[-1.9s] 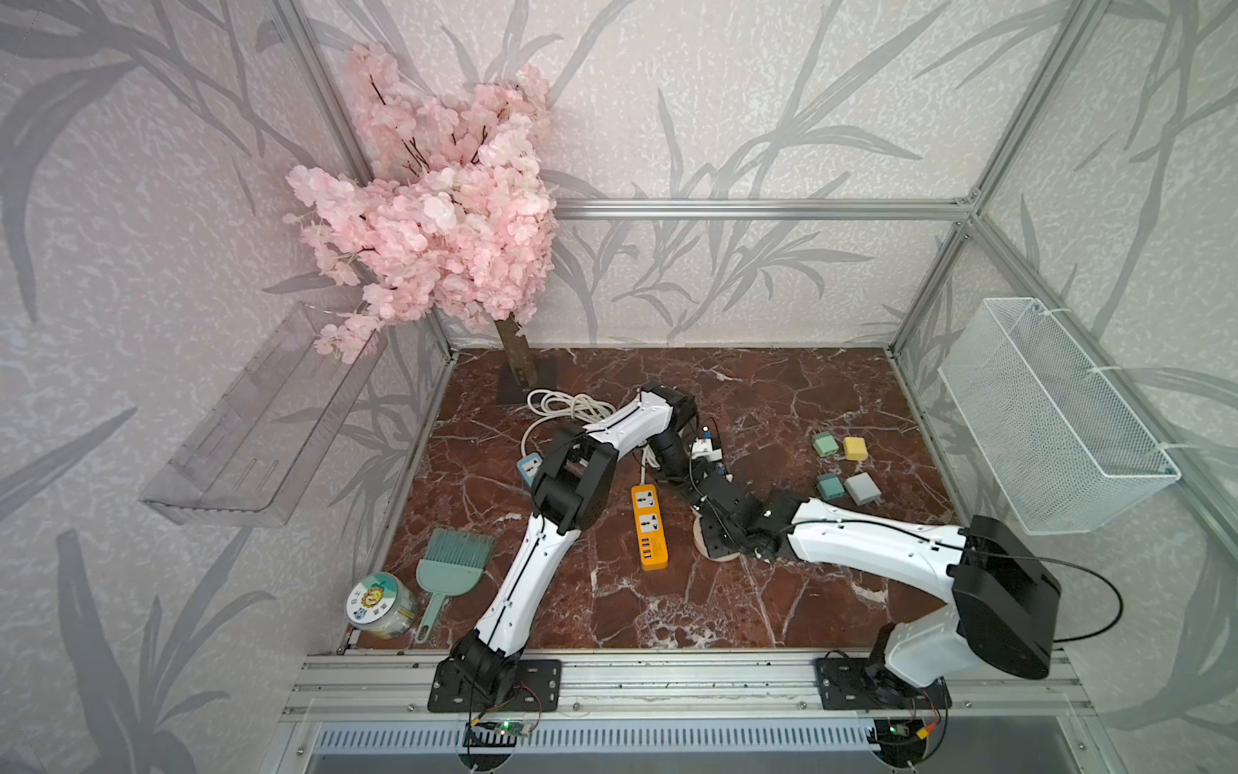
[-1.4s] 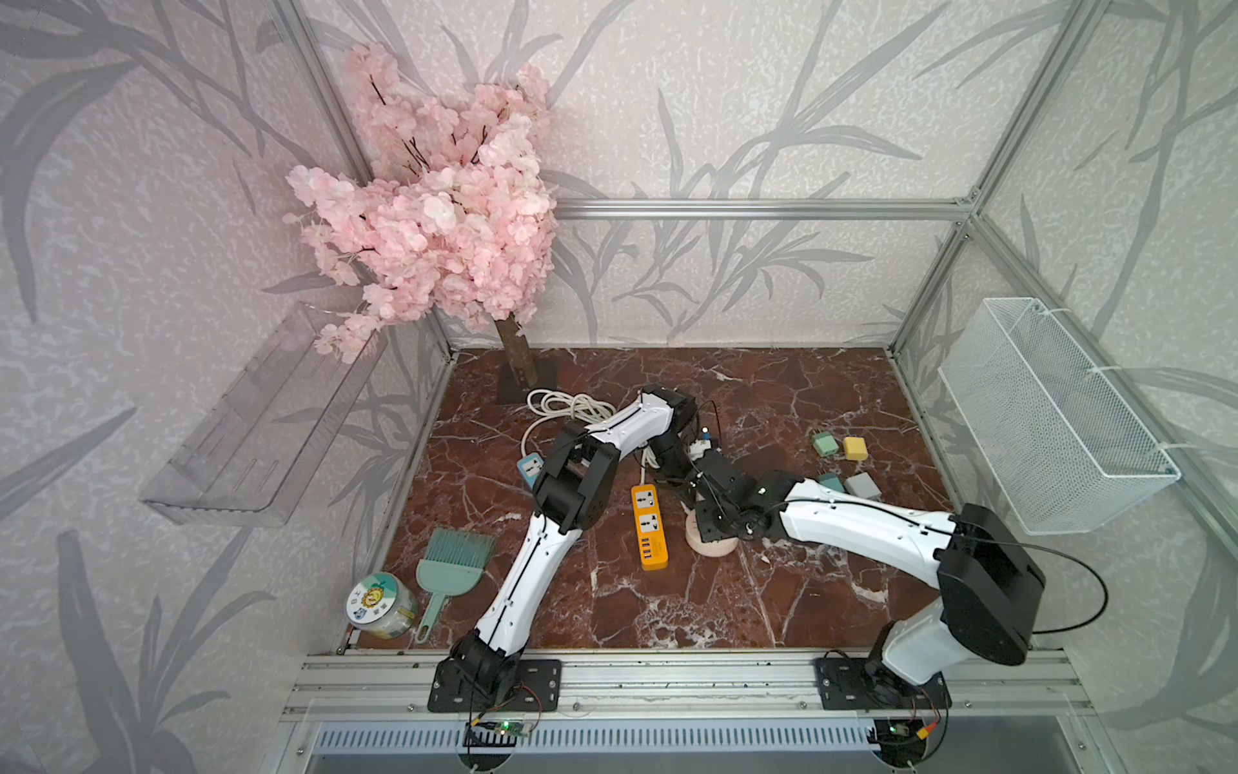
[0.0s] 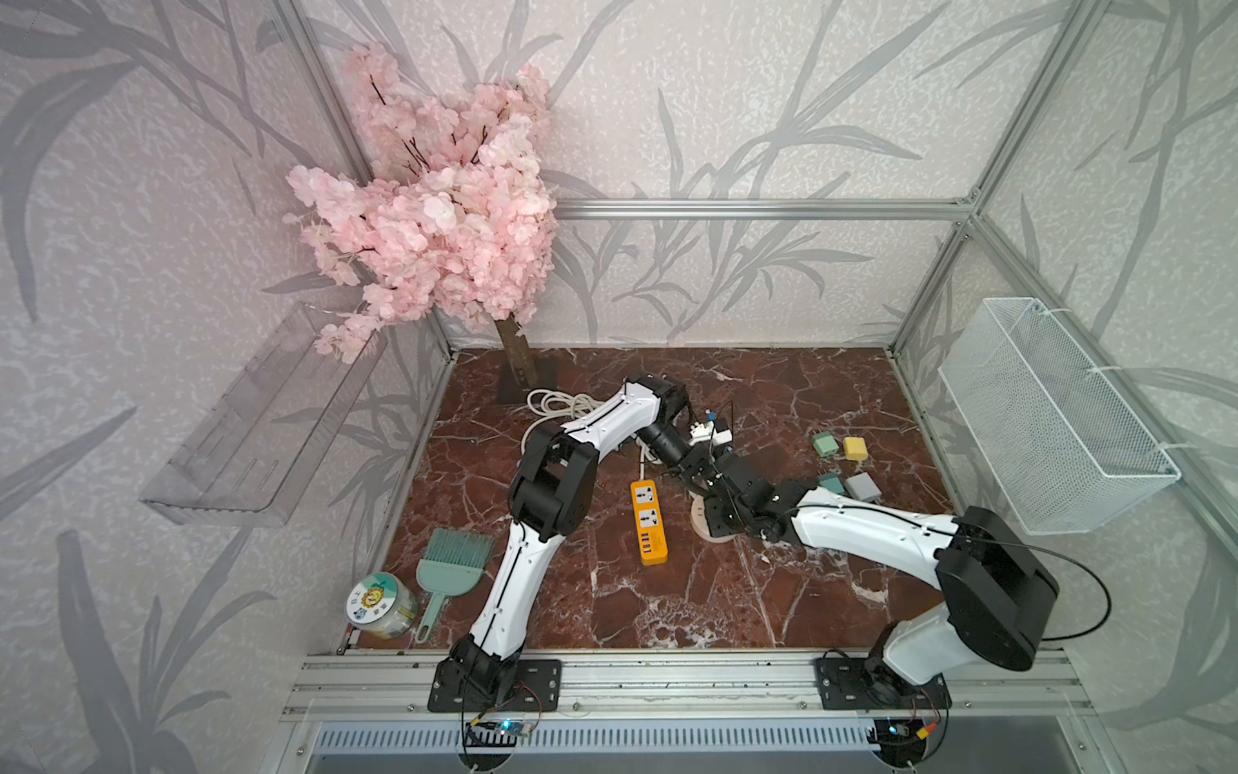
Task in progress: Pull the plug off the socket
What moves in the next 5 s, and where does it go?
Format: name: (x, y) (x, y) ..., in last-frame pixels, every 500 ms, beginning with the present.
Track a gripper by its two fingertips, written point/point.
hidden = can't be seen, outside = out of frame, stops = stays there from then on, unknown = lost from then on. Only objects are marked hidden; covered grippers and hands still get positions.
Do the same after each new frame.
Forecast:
robot's left gripper: (720, 498)/(720, 498) (716, 504)/(716, 504) (717, 504)/(717, 504) (721, 506)/(721, 506) (721, 507)/(721, 507) (722, 509)/(722, 509) (724, 508)/(724, 508) (724, 507)/(724, 507) (710, 495)/(710, 495) (693, 508)/(693, 508) (705, 507)/(705, 507)

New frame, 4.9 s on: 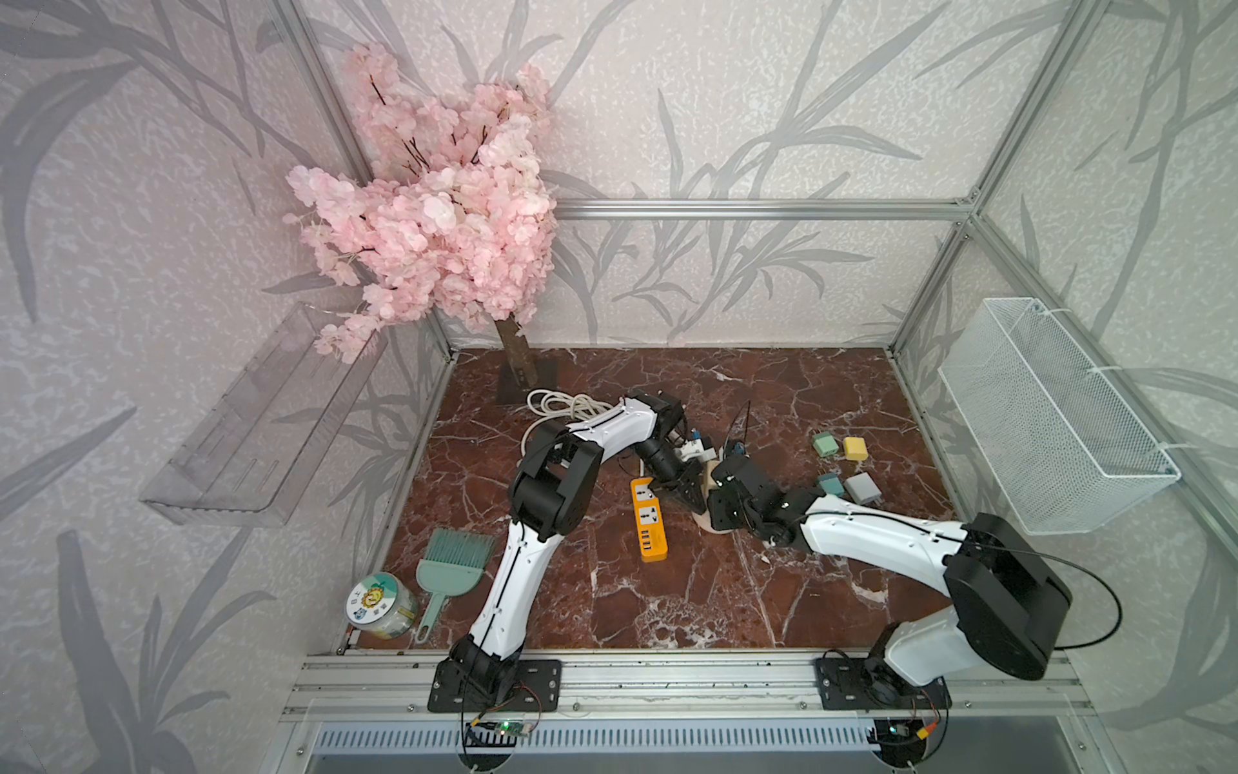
robot's right gripper: (710, 501)/(732, 499) (710, 504)/(732, 501) (708, 503)/(730, 498) (711, 512)/(733, 507) (705, 504)/(727, 499) (714, 517)/(735, 512) (705, 506)/(727, 501) (710, 510)/(731, 505) (705, 484)/(726, 477) (780, 471)/(803, 473) (784, 444)/(806, 444)

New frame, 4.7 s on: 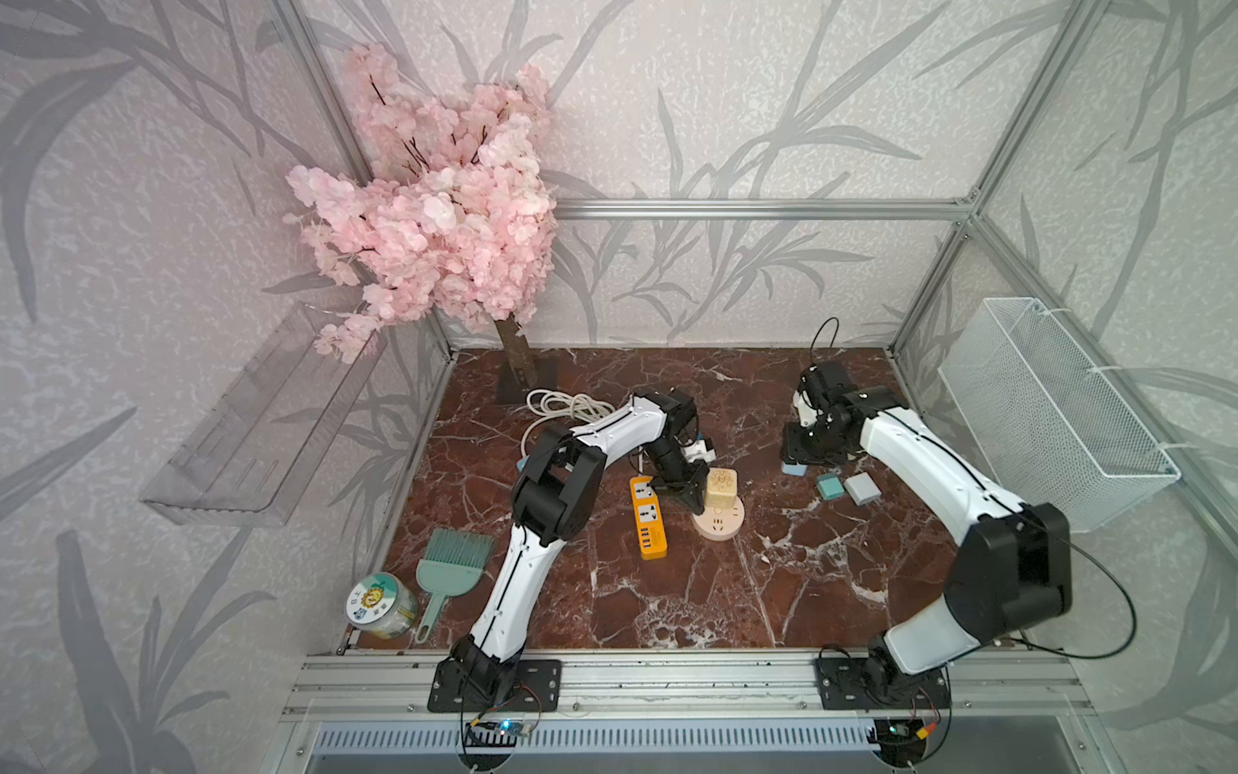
robot's right gripper: (783, 456)/(806, 458) (784, 448)/(805, 447) (776, 446)/(811, 442) (747, 444)/(784, 439) (717, 487)/(754, 487) (704, 485)/(742, 484) stops

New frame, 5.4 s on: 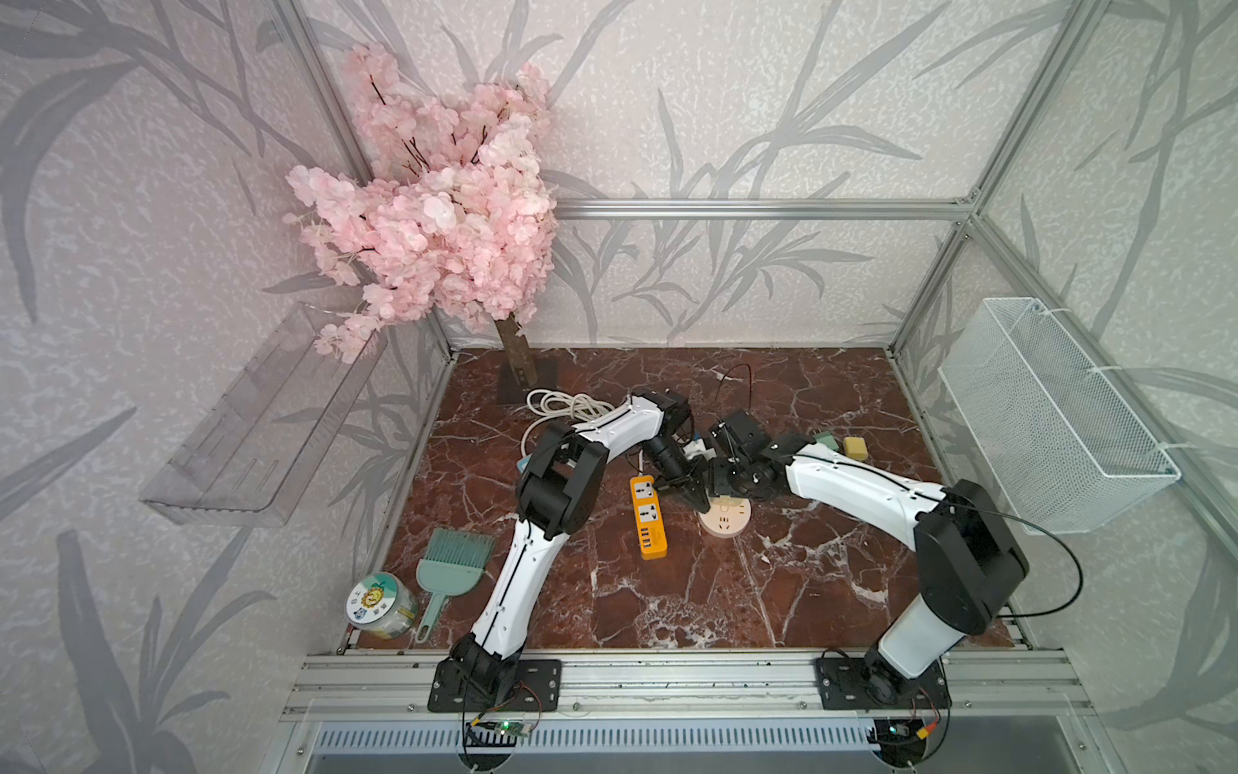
robot's right gripper: (712, 481)/(743, 484) (714, 480)/(745, 484) (713, 486)/(743, 489) (710, 479)/(740, 481) (714, 485)/(744, 489) (721, 479)/(748, 494) (726, 477)/(751, 498) (734, 480)/(755, 505) (724, 474)/(757, 504) (745, 445)/(793, 456) (729, 494)/(766, 473)

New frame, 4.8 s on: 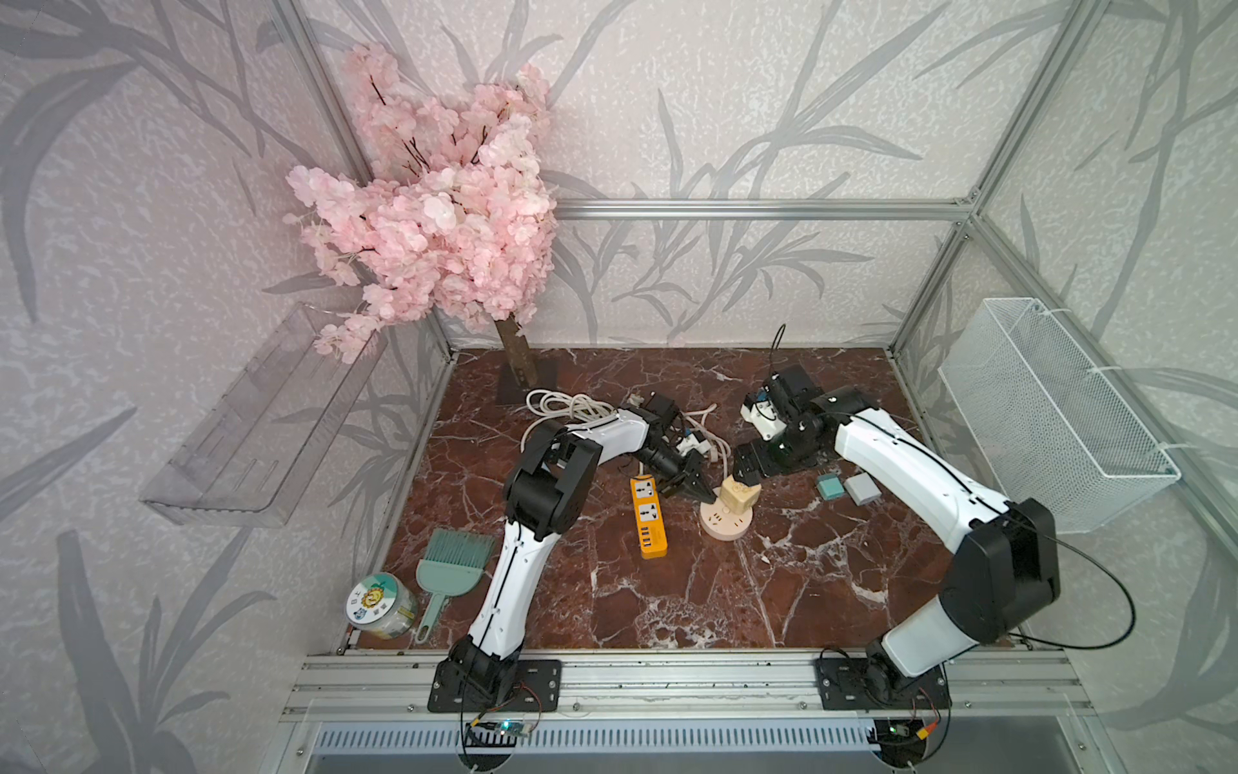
robot's right gripper: (734, 479)/(774, 467) (729, 501)/(765, 477) (729, 498)/(753, 478) (729, 504)/(749, 486) (725, 507)/(746, 486) (726, 502)/(749, 487) (726, 508)/(748, 487) (727, 508)/(749, 489) stops

